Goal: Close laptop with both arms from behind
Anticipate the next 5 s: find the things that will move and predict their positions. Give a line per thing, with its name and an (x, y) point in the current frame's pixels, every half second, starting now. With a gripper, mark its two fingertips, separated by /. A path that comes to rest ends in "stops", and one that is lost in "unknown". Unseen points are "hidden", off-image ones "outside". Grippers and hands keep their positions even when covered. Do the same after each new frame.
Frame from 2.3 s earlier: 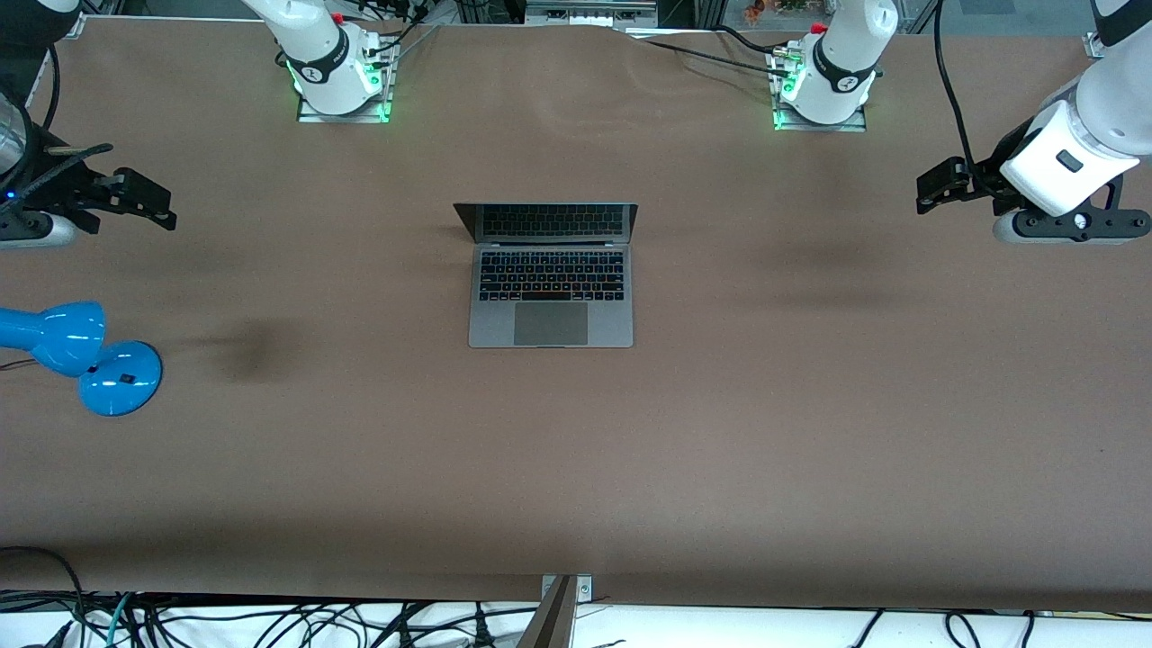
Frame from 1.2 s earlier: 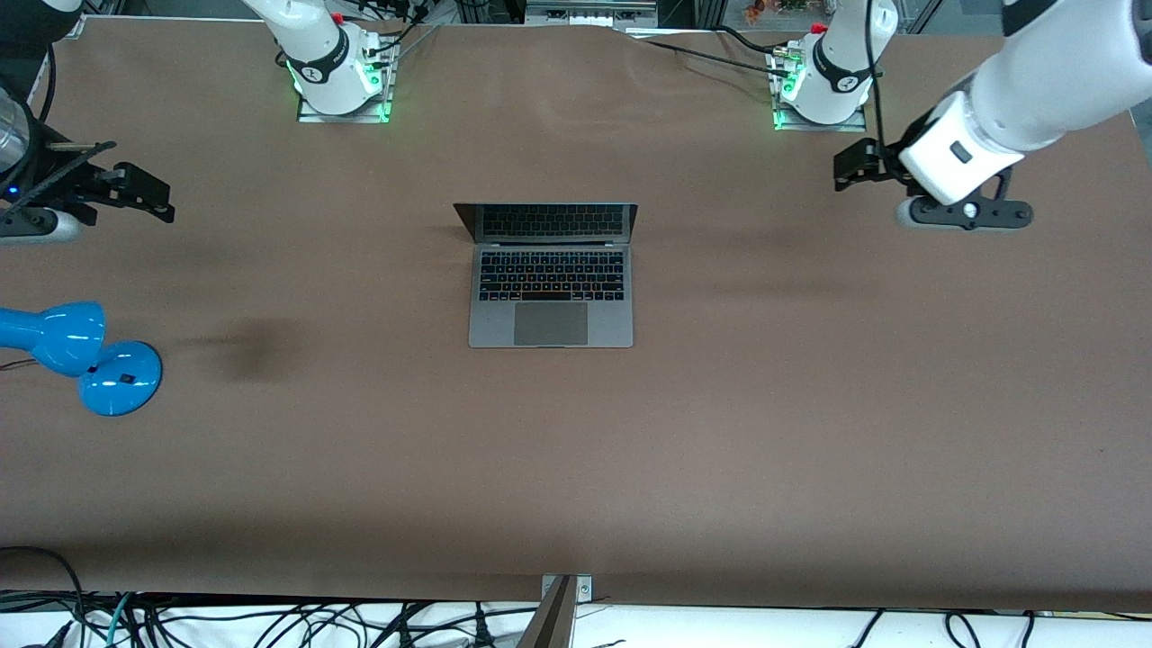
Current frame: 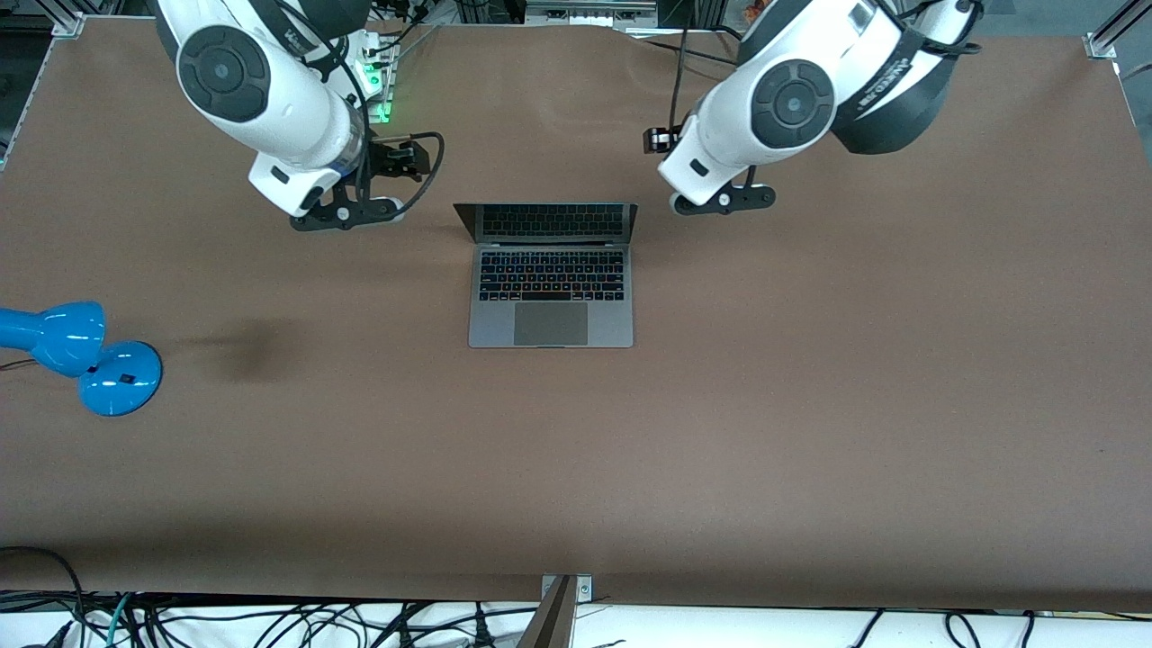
robot's left gripper: (659, 146)/(710, 142) (633, 146)/(640, 145) (621, 165)/(622, 165) (614, 189)/(615, 189) (618, 210)/(618, 210) (618, 225)/(619, 225) (617, 241)/(617, 241) (616, 249)/(617, 248) (616, 260)/(617, 259) (623, 276)/(624, 276) (621, 291)/(622, 291)
robot's right gripper: (362, 182)/(416, 175) (439, 163)/(464, 163) (467, 162)/(473, 162) (474, 169)/(474, 169) (478, 192)/(479, 192) (483, 223)/(484, 223) (471, 247)/(471, 247) (473, 257)/(473, 257) (472, 269)/(473, 269) (470, 287)/(470, 287) (469, 296)/(470, 296)

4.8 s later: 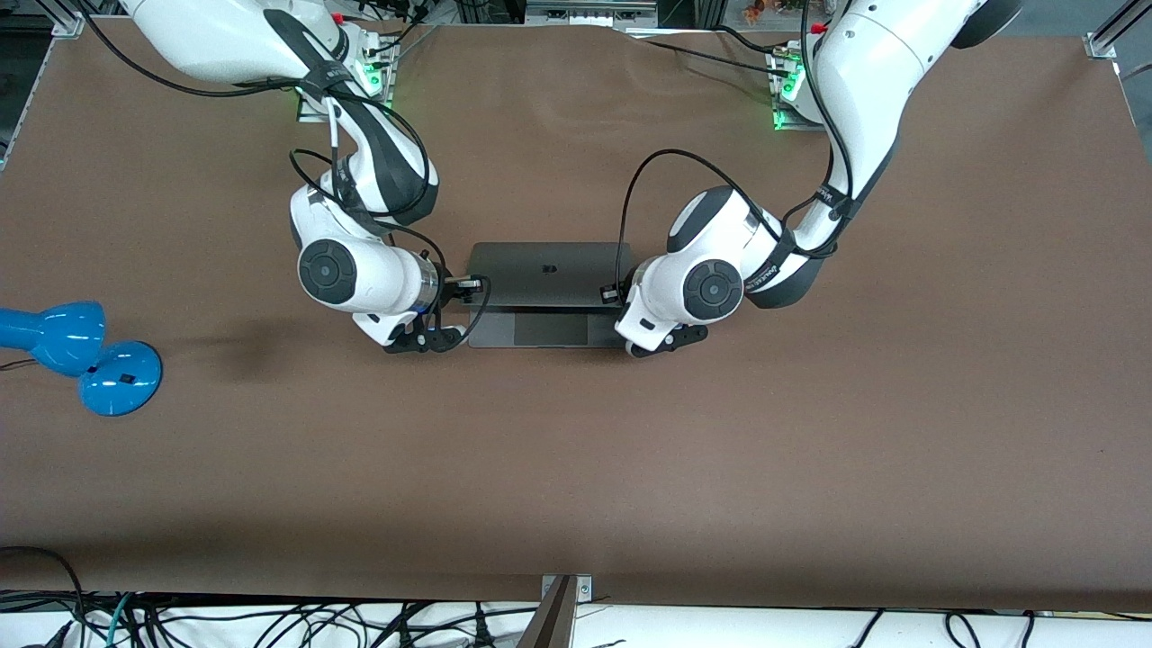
robot's left gripper: (622, 287)/(623, 287) (623, 299)/(624, 299) (624, 308)/(624, 308) (625, 315)/(625, 315) (625, 321)/(626, 321) (624, 324)/(624, 324) (617, 333)/(641, 327) (613, 338)/(657, 327) (631, 300)/(683, 290) (699, 255)/(758, 245) (782, 205)/(847, 198)
robot's right gripper: (467, 293)/(467, 293) (473, 304)/(473, 304) (474, 315)/(474, 315) (476, 324)/(477, 324) (476, 331)/(476, 331) (478, 335)/(479, 335) (467, 337)/(491, 334) (398, 306)/(453, 299) (306, 266)/(372, 264) (244, 235)/(315, 240) (203, 214)/(272, 224)

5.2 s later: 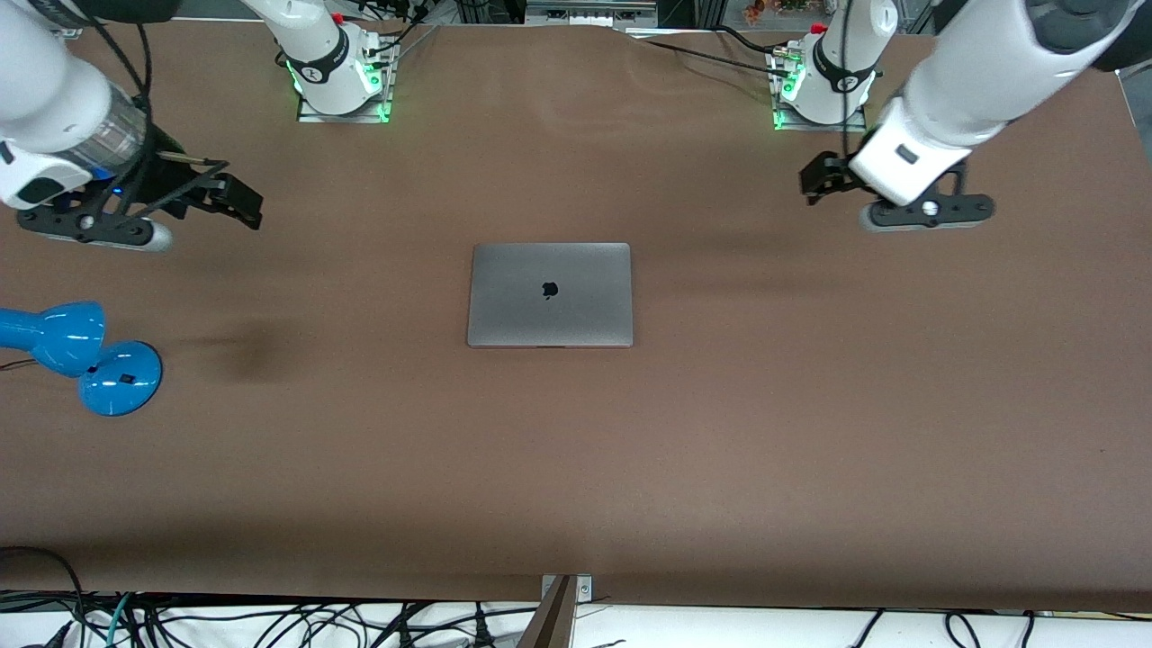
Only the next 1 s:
robot's left gripper: (815, 198)/(882, 194) (931, 175)/(1001, 182) (960, 165)/(1034, 172)
robot's right gripper: (184, 212)/(252, 222) (158, 206)/(227, 216) (134, 200)/(202, 213)

